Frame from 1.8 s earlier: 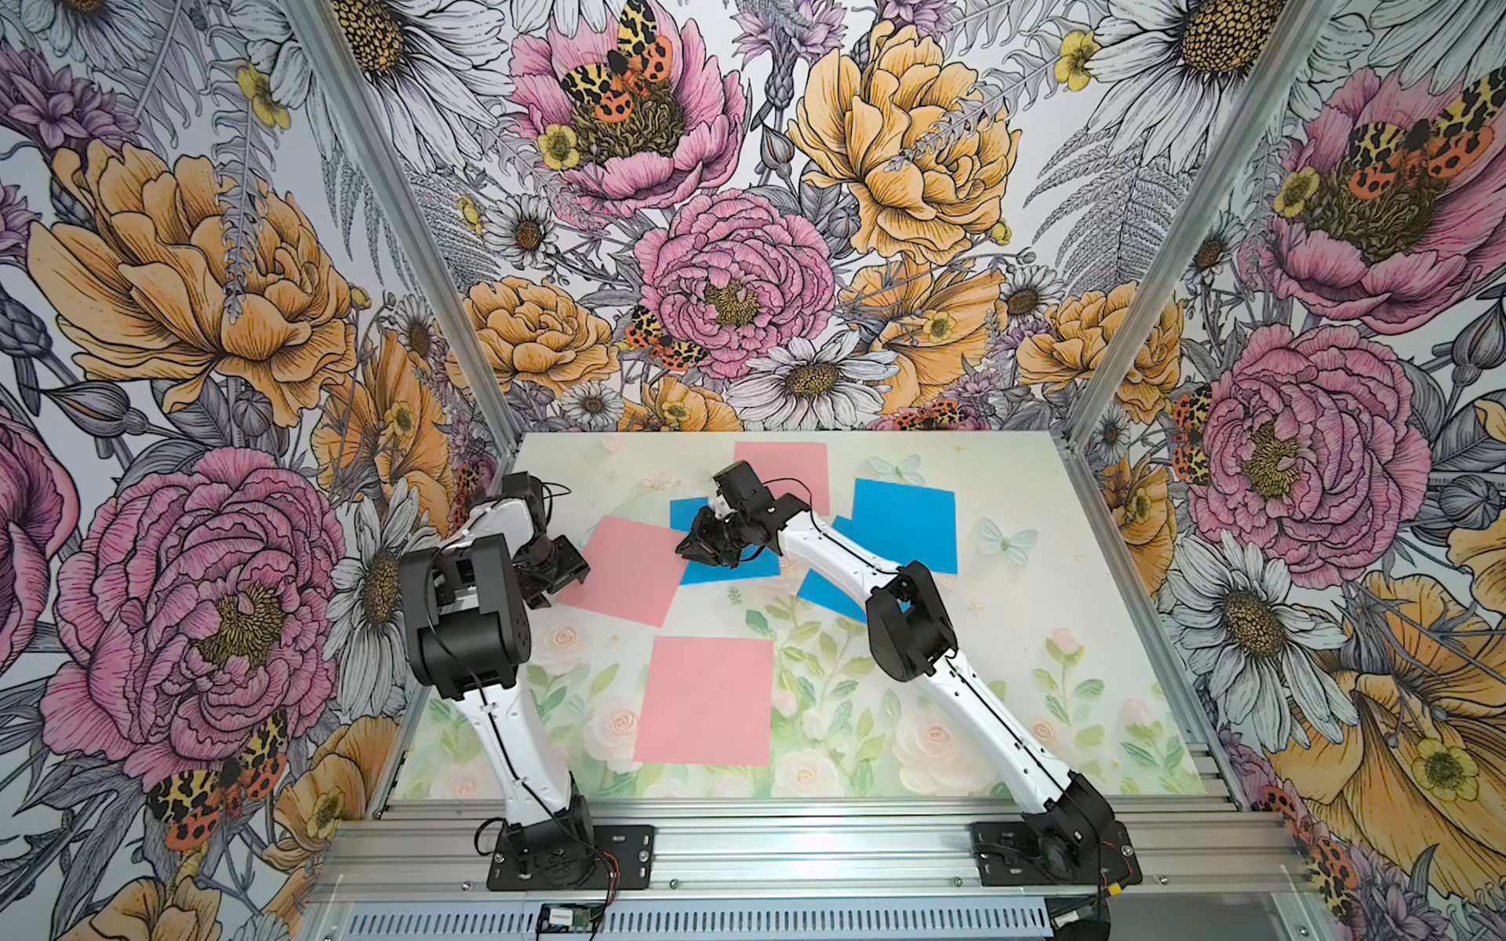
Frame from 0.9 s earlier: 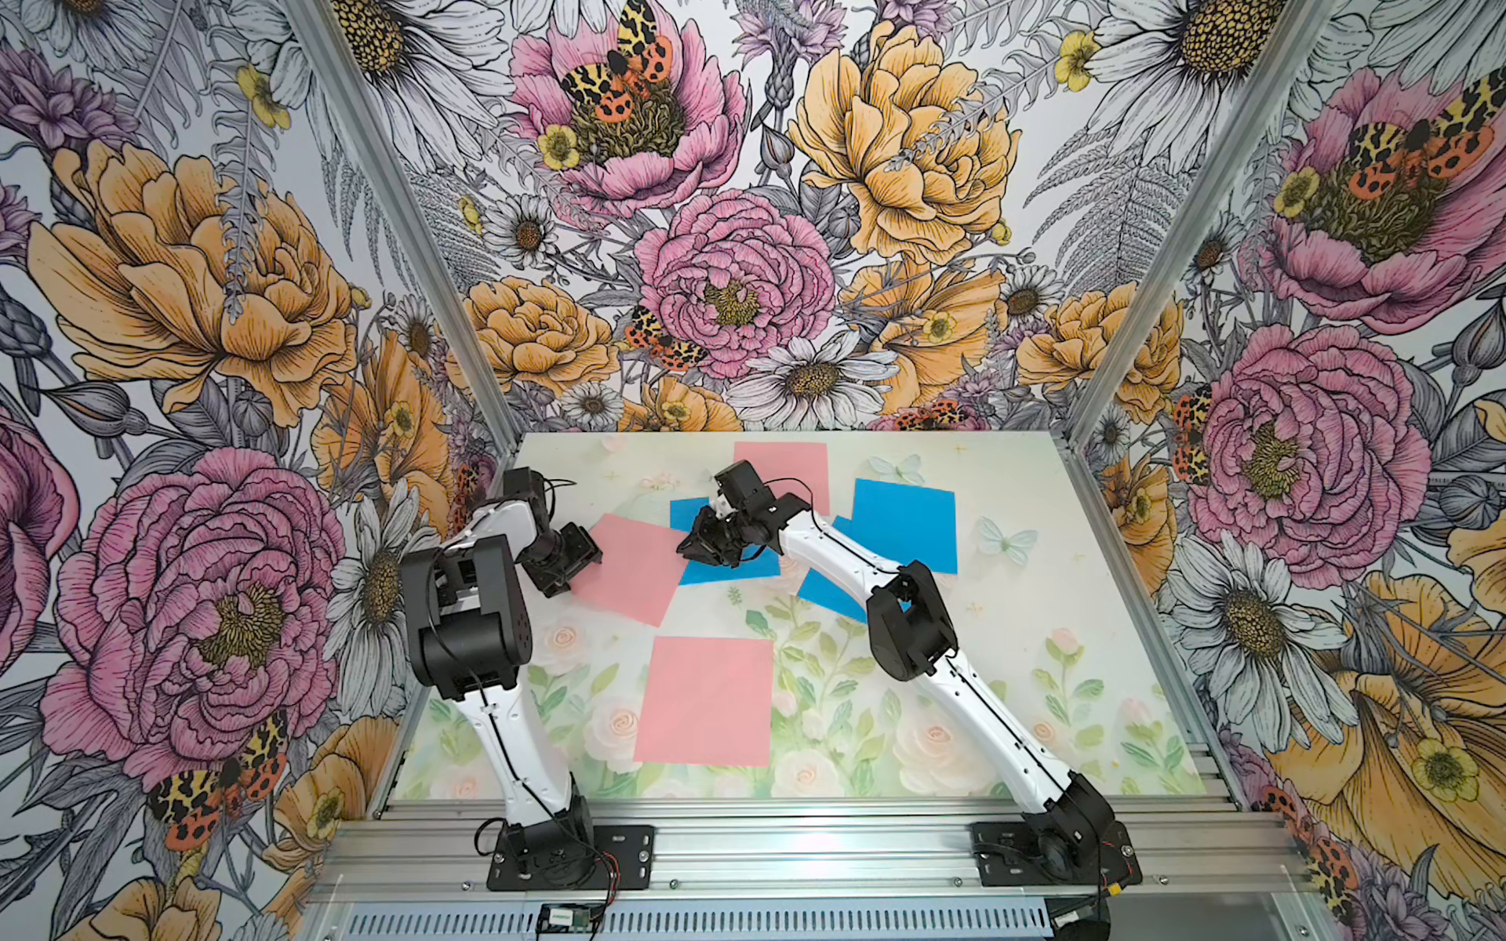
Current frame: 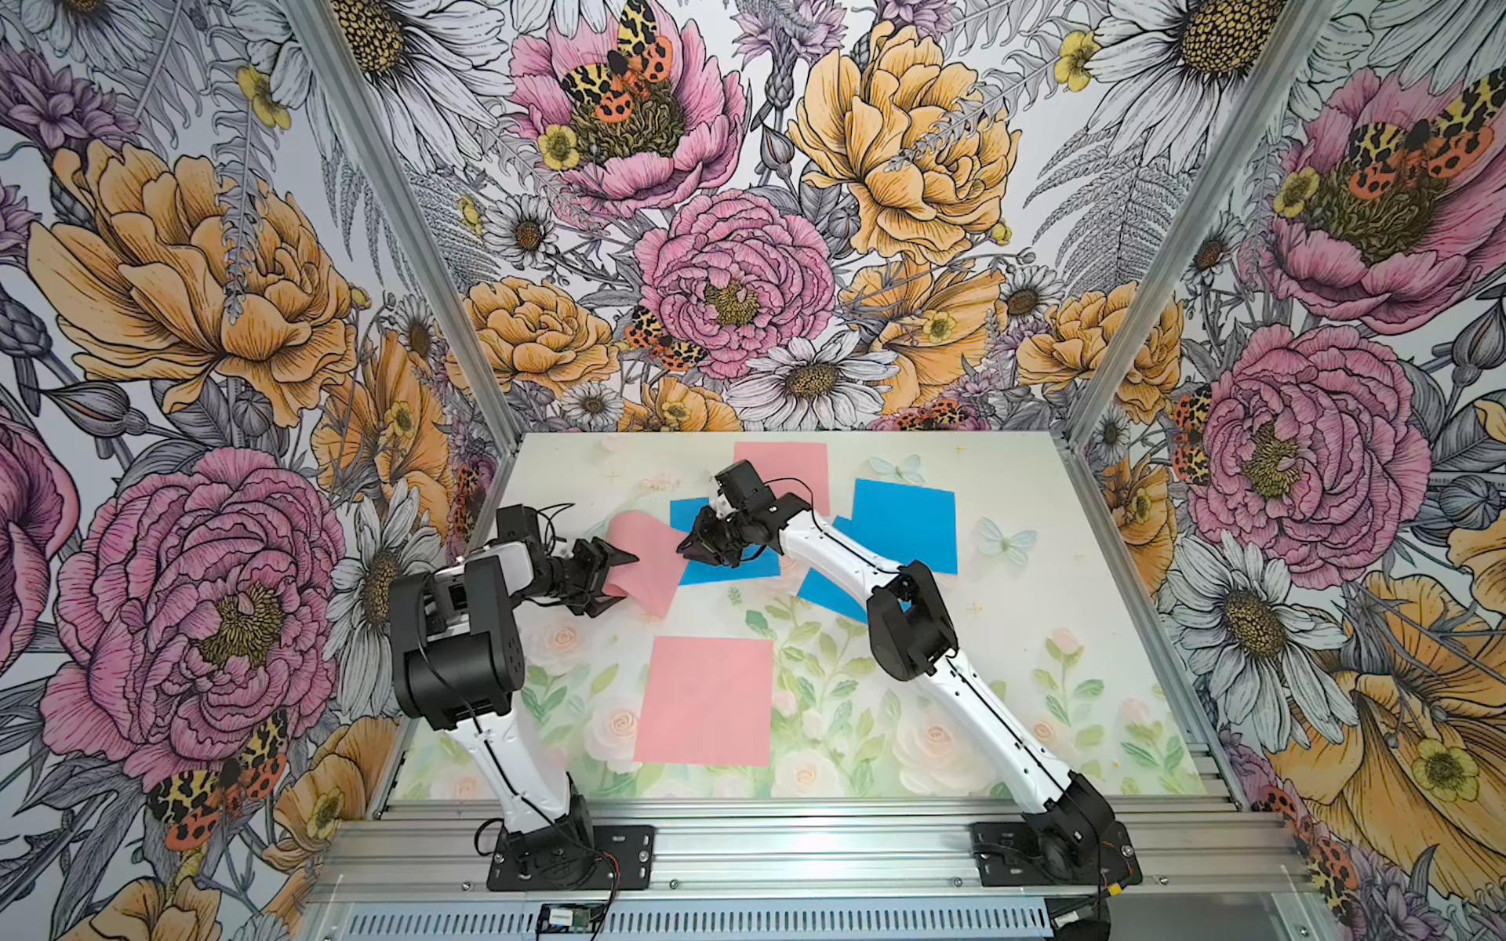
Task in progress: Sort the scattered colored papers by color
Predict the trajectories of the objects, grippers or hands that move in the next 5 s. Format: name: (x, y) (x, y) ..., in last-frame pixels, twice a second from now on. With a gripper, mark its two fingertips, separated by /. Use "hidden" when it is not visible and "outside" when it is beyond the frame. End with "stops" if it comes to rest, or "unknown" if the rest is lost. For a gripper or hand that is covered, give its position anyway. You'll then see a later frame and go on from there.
pink paper sheet: (640, 562) (635, 564) (633, 563) (637, 557) (643, 549) (672, 561) (725, 598) (812, 651) (784, 663) (753, 675) (731, 688)
left gripper: (626, 598)/(640, 560) (623, 598)/(630, 557) (613, 598)/(617, 558) (609, 592)/(616, 563) (611, 581)/(620, 562) (663, 583)/(671, 571) (739, 603)/(744, 597) (774, 647)/(781, 642) (746, 649)/(753, 647) (720, 649)/(727, 649) (696, 665)/(704, 665)
right gripper: (675, 550)/(682, 558) (679, 549)/(686, 556) (681, 548)/(688, 555) (682, 548)/(689, 555) (684, 548)/(691, 555) (742, 523)/(748, 530) (820, 500)/(825, 507) (830, 523)/(835, 530) (850, 548)/(854, 555) (842, 560)/(847, 567) (792, 585)/(797, 592)

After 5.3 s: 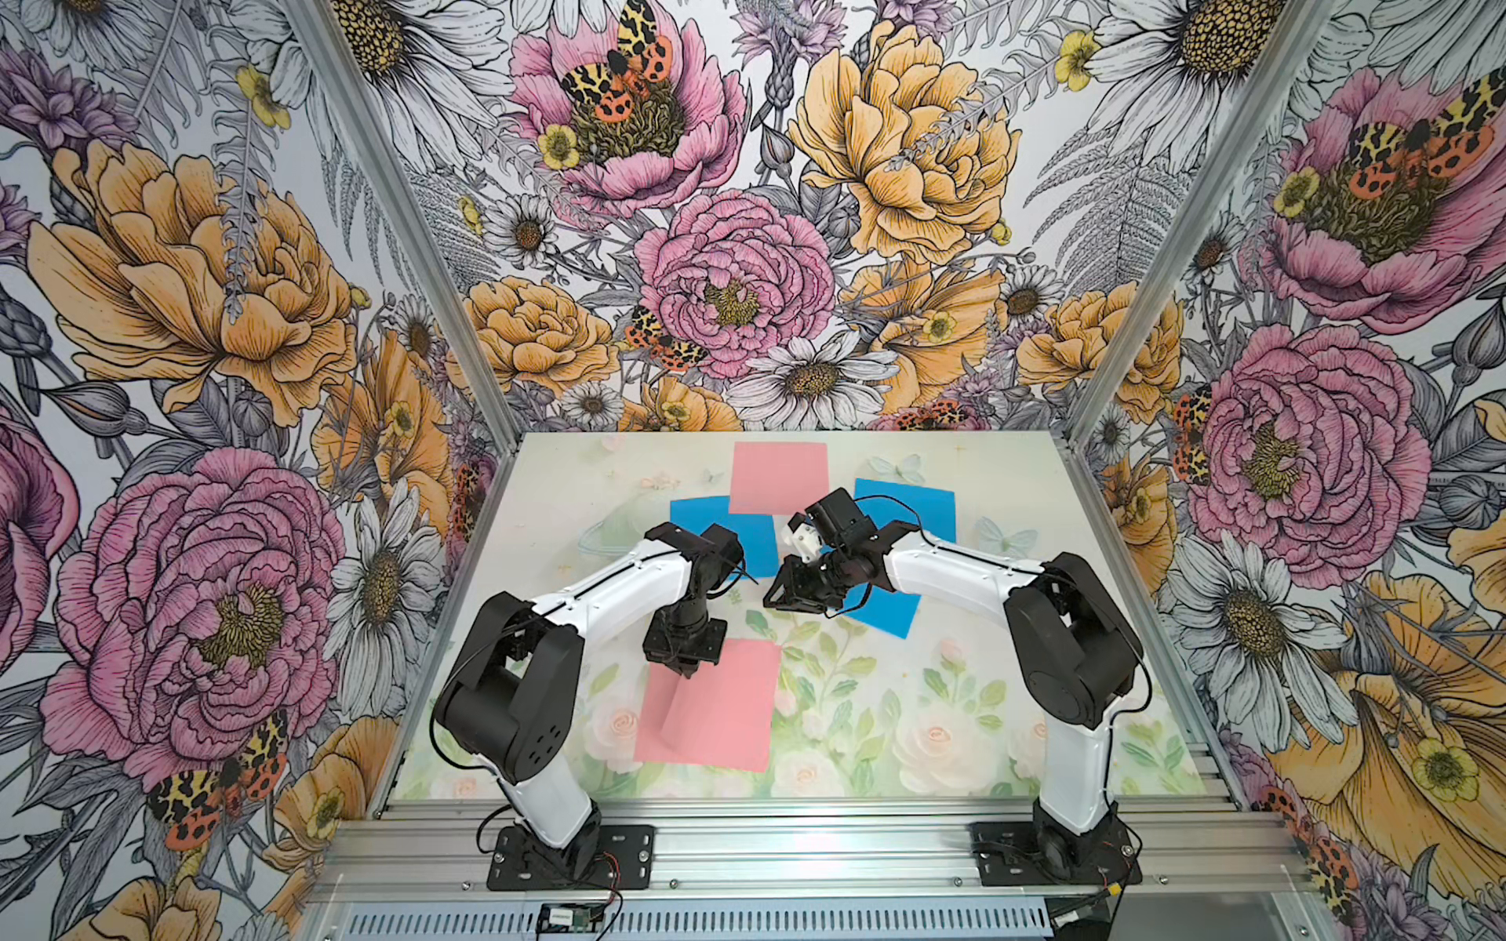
left gripper: (682, 675)/(689, 675) (680, 680)/(687, 680) (675, 685)/(682, 685) (675, 685)/(682, 685) (675, 687)/(682, 687) (655, 673)/(696, 672) (665, 617)/(712, 609) (695, 532)/(731, 513) (707, 500)/(736, 477) (730, 492)/(748, 473) (772, 518)/(788, 499)
right gripper: (762, 600)/(767, 607) (760, 609)/(765, 616) (758, 619)/(762, 626) (753, 630)/(758, 638) (753, 635)/(760, 640) (755, 639)/(760, 643) (761, 583)/(766, 588) (770, 487)/(775, 494) (783, 491)/(788, 498) (812, 489)/(817, 496) (826, 478)/(831, 482)

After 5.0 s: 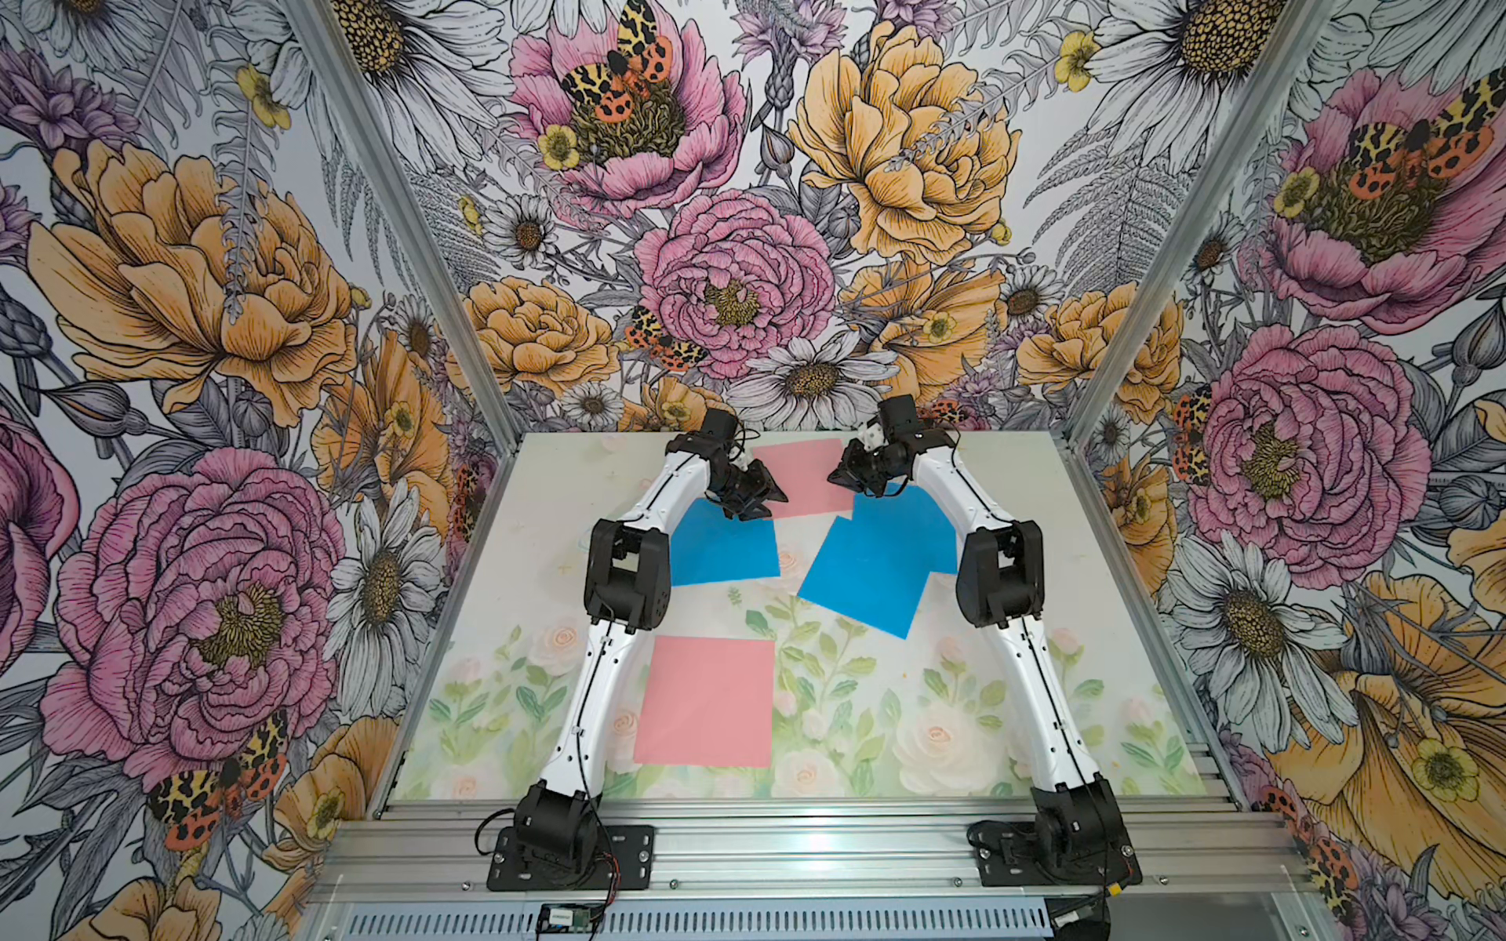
left gripper: (772, 518)/(788, 499) (758, 520)/(772, 501) (766, 518)/(784, 501) (769, 518)/(790, 499) (767, 518)/(786, 502) (764, 522)/(785, 507) (760, 520)/(781, 503) (774, 517)/(795, 498) (787, 515)/(808, 493) stops

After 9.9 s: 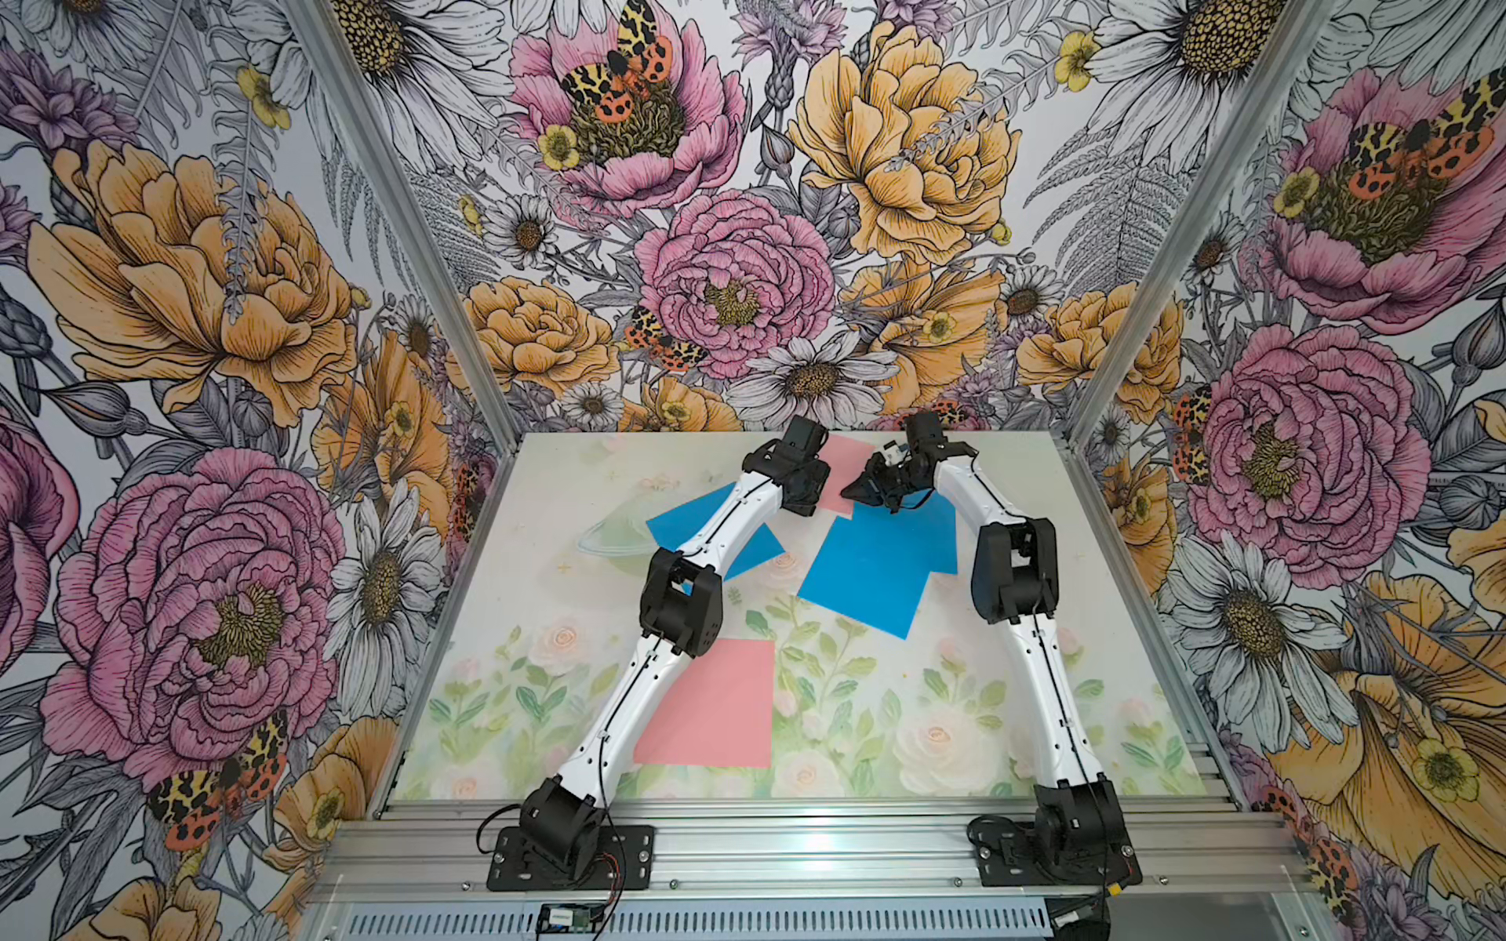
pink paper sheet: (831, 473) (833, 473) (833, 473) (831, 472) (828, 477) (825, 524) (811, 620) (773, 672) (728, 695) (709, 701) (708, 703)
left gripper: (812, 515)/(826, 485) (814, 510)/(826, 489) (810, 509)/(818, 497) (814, 492)/(821, 484) (817, 480)/(824, 473) (800, 538)/(807, 530) (771, 618)/(778, 614) (729, 658)/(736, 657) (685, 670)/(692, 670) (669, 664)/(676, 666) (668, 666)/(675, 668)
right gripper: (840, 492)/(845, 496) (840, 492)/(845, 496) (840, 492)/(845, 496) (845, 479)/(851, 487) (854, 467)/(862, 479) (871, 492)/(882, 504) (864, 523)/(876, 533) (850, 556)/(862, 565) (812, 595)/(824, 602) (766, 622)/(775, 629) (760, 656)/(767, 661)

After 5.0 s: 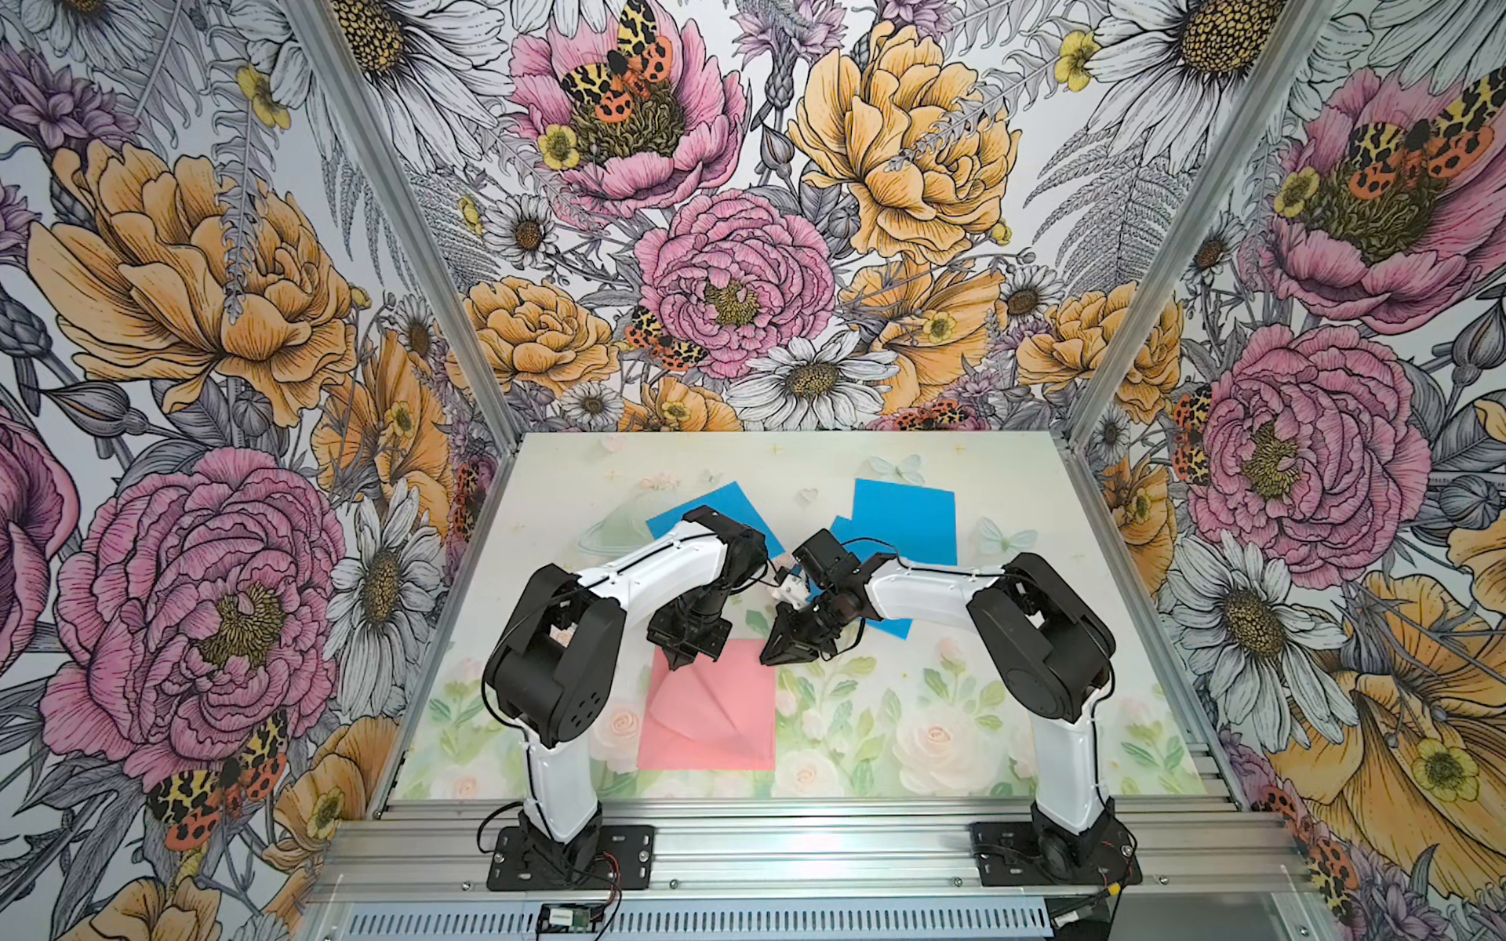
left gripper: (668, 666)/(675, 668) (658, 653)/(683, 662) (671, 622)/(713, 631) (720, 604)/(770, 608) (784, 590)/(828, 587) (803, 570)/(846, 564) (821, 551)/(864, 542) (824, 552)/(867, 545) (829, 560)/(873, 553) (839, 560)/(883, 550) (850, 560)/(892, 546)
right gripper: (760, 659)/(767, 663) (760, 662)/(767, 666) (760, 663)/(767, 668) (788, 628)/(796, 633) (873, 529)/(880, 533) (898, 517)/(905, 523) (924, 505)/(931, 512) stops

